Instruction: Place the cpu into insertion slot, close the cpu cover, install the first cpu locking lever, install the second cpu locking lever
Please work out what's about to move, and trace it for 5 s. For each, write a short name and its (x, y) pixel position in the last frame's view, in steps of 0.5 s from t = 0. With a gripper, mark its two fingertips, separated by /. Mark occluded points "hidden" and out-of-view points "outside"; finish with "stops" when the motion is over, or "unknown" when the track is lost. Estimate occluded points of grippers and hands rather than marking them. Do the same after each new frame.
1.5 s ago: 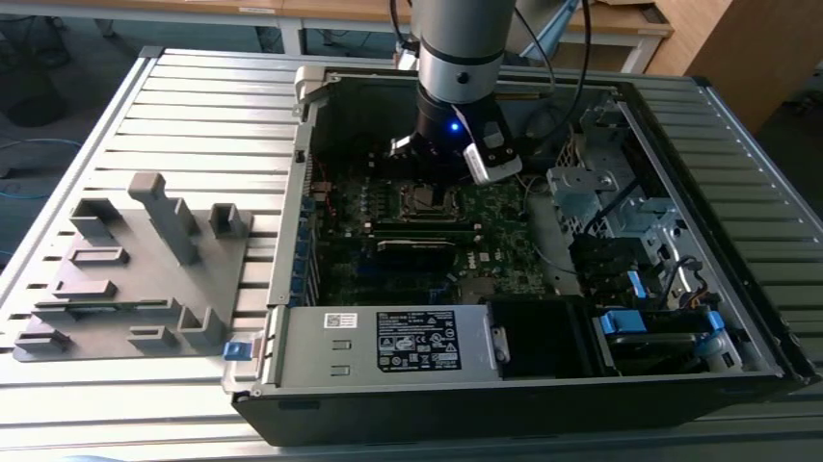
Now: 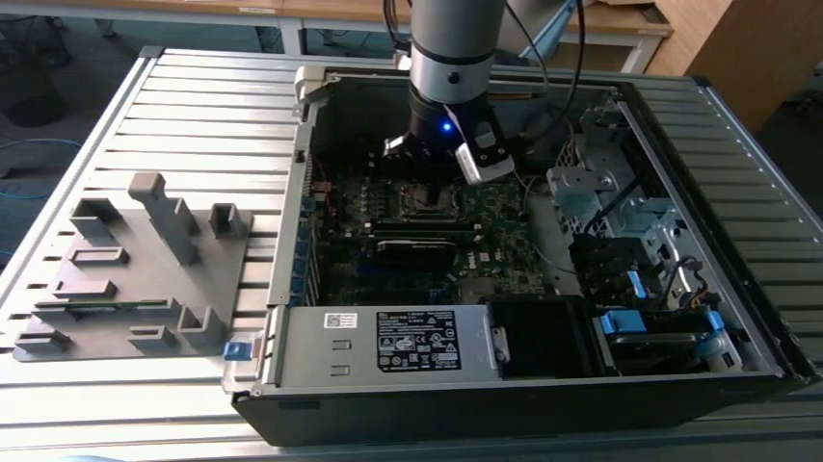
gripper: (438, 202)/(438, 202) (435, 203)/(435, 203) (432, 205)/(431, 205) (429, 207)/(428, 207) (428, 207)/(428, 207) (428, 207)/(427, 207) (428, 208)/(427, 208) (427, 208)/(427, 208) (424, 210)/(424, 210) (421, 213)/(420, 213) (417, 217)/(416, 217)

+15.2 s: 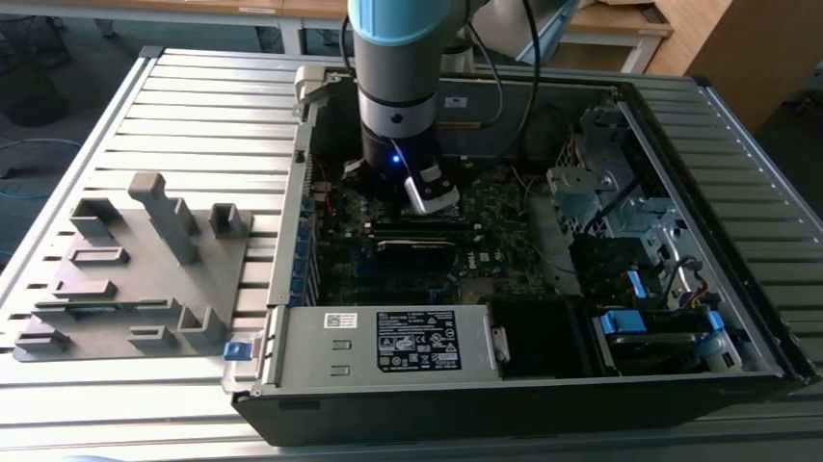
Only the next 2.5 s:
gripper: (404, 216)/(404, 216) (405, 208)/(404, 208) (405, 201)/(405, 201) (407, 201)/(407, 201) (420, 201)/(419, 201) (432, 200)/(431, 200)

